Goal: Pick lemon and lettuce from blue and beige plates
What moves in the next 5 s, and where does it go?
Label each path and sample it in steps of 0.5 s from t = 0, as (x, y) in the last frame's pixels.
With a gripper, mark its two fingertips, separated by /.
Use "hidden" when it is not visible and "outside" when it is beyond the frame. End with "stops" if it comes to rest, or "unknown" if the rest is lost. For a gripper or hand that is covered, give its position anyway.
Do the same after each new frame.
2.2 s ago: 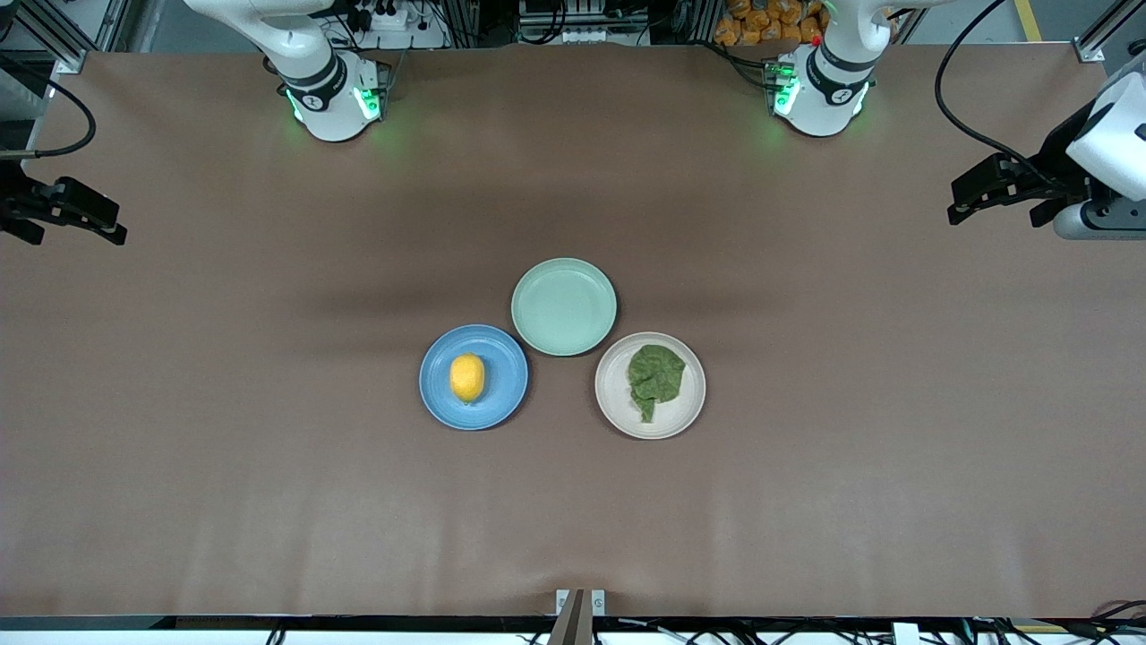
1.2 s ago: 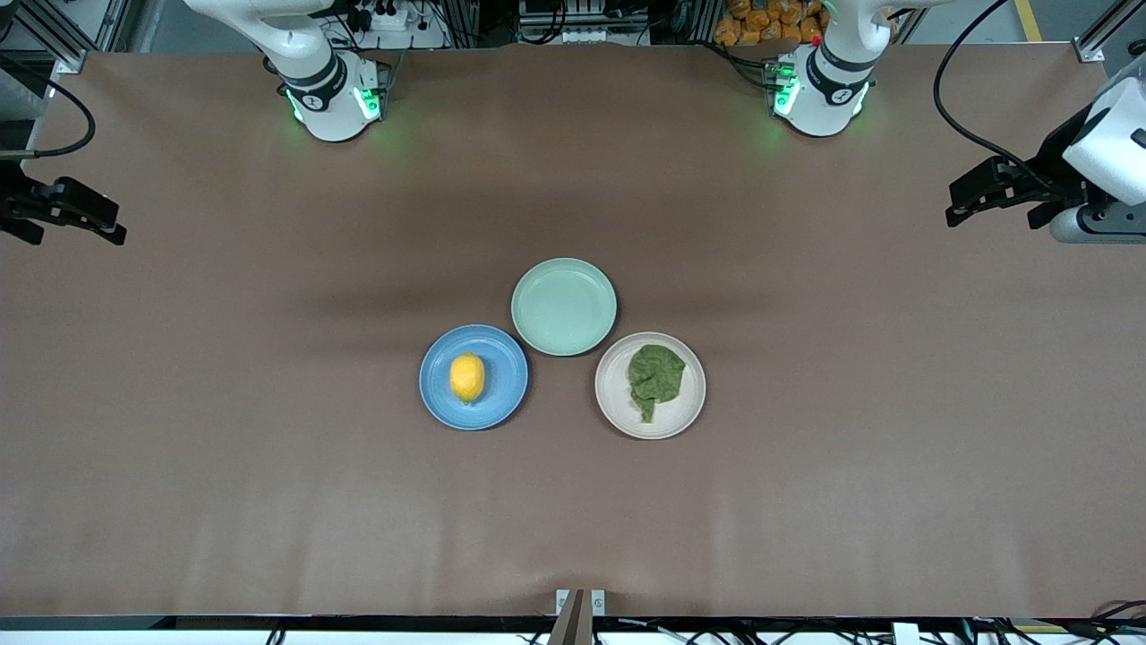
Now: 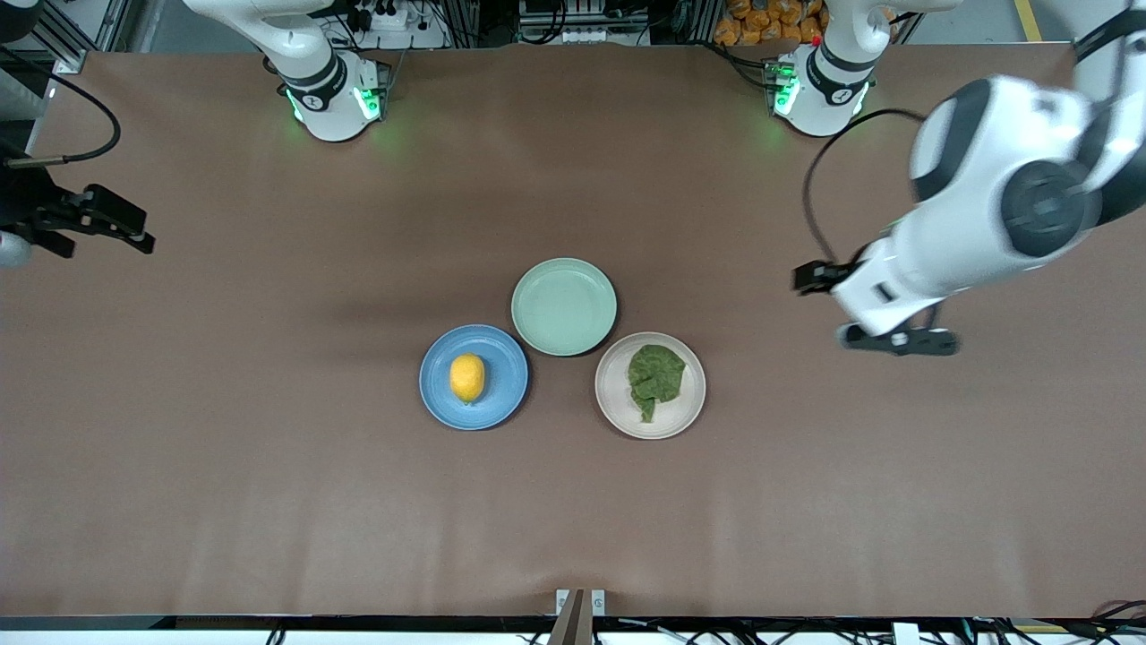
robot's left gripper: (806, 289)/(869, 293) (730, 331)/(787, 330) (698, 350)/(752, 346) (656, 379)/(708, 377) (643, 395)/(693, 396) (615, 392)/(663, 396) (624, 394)/(671, 397) (629, 390)/(669, 391) (648, 391)/(654, 391) (669, 382)/(670, 382) (715, 385)/(716, 385)
robot's right gripper: (76, 252)/(150, 247) (118, 280)/(182, 277) (150, 301)/(210, 298) (173, 299)/(230, 296) (238, 318)/(292, 319) (323, 346)/(376, 344) (374, 368)/(425, 366) (410, 379)/(459, 379) (429, 382)/(477, 381) (441, 384)/(488, 383) (446, 380)/(488, 378)

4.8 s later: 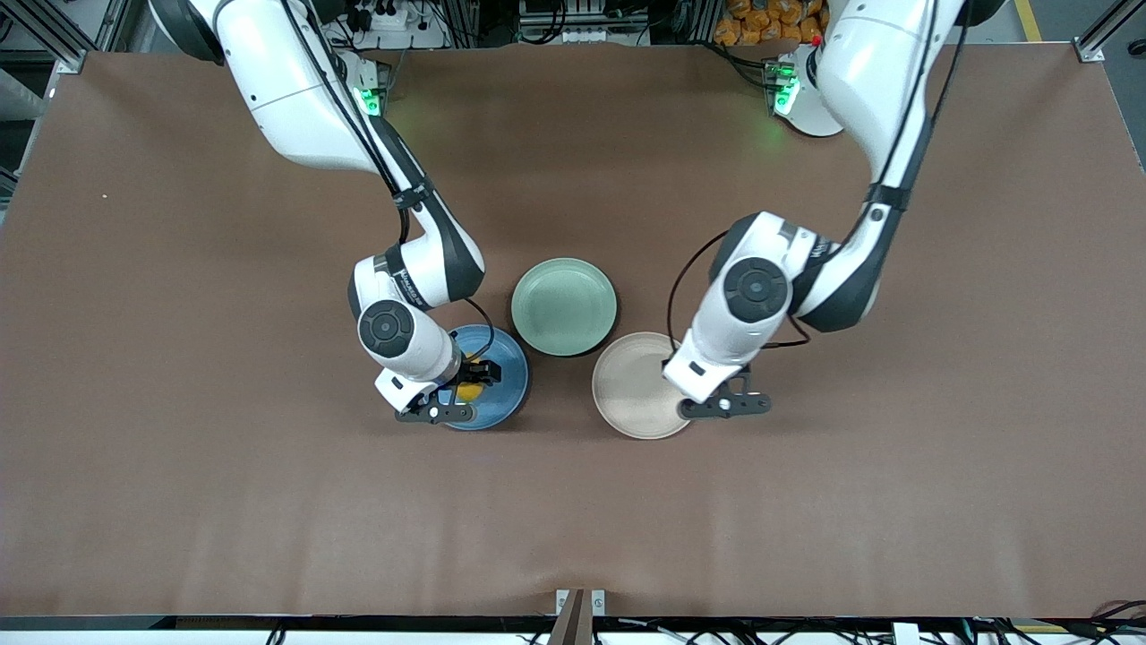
yellow lemon: (467, 376) (467, 376) (467, 376) (446, 379) (375, 378) (291, 374) (259, 368) (245, 362) (263, 362) (278, 361) (290, 359)
green lettuce leaf: hidden (752, 376) (796, 373) (844, 373) (834, 386) (822, 396) stops
robot's left gripper: (693, 383)/(694, 383) (743, 388)/(745, 388) (793, 383)/(795, 383) (843, 382)/(844, 383) (846, 381)/(855, 382) (831, 379)/(881, 383) (823, 361)/(876, 359) (845, 302)/(897, 297) (868, 294)/(924, 288) (914, 298)/(979, 291) (945, 271)/(1017, 264)
robot's right gripper: (444, 382)/(490, 380) (453, 380)/(482, 379) (452, 380)/(482, 379) (437, 380)/(467, 380) (363, 383)/(395, 380) (275, 377)/(309, 371) (231, 368)/(264, 362) (231, 364)/(263, 359) (246, 365)/(277, 360) (272, 364)/(302, 360) (281, 364)/(311, 359)

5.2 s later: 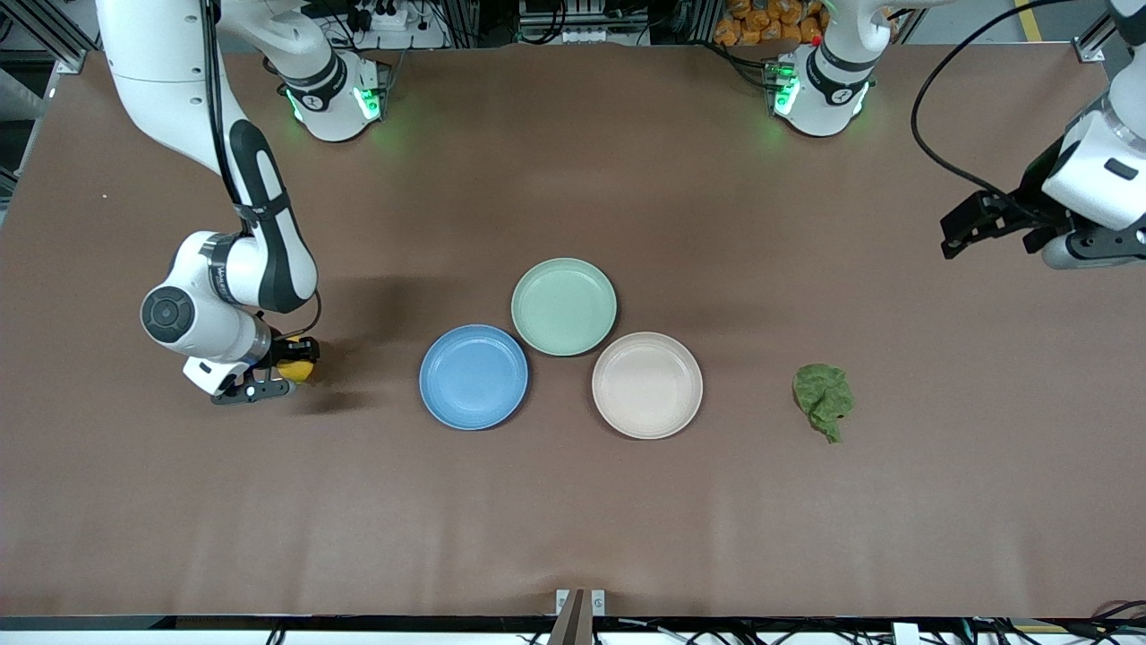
robot's right gripper: (282, 362)/(312, 358) (274, 363)/(318, 356) (272, 361)/(318, 352) (243, 353)/(292, 342) (207, 348)/(260, 336) (179, 343)/(234, 331) (154, 327)/(211, 313) (148, 310)/(206, 296) (142, 289)/(200, 276) (104, 273)/(166, 261) (60, 271)/(133, 261)

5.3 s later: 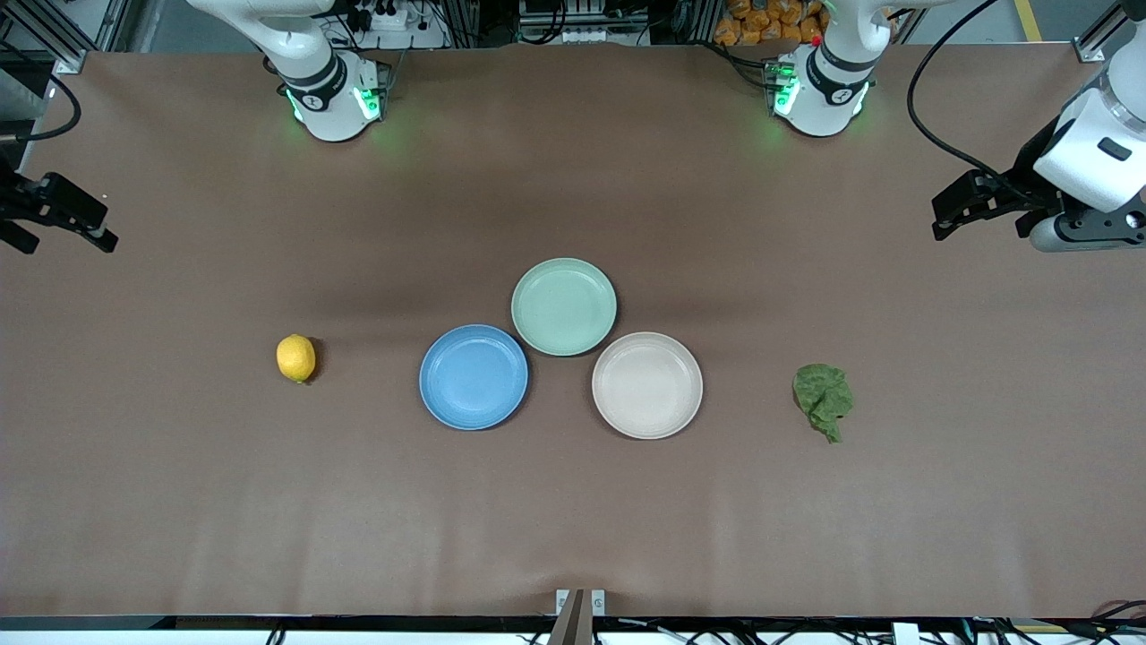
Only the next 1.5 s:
robot's right gripper: (41, 250)/(113, 248) (45, 227)/(117, 230) (30, 225)/(102, 231) (42, 228)/(114, 233)

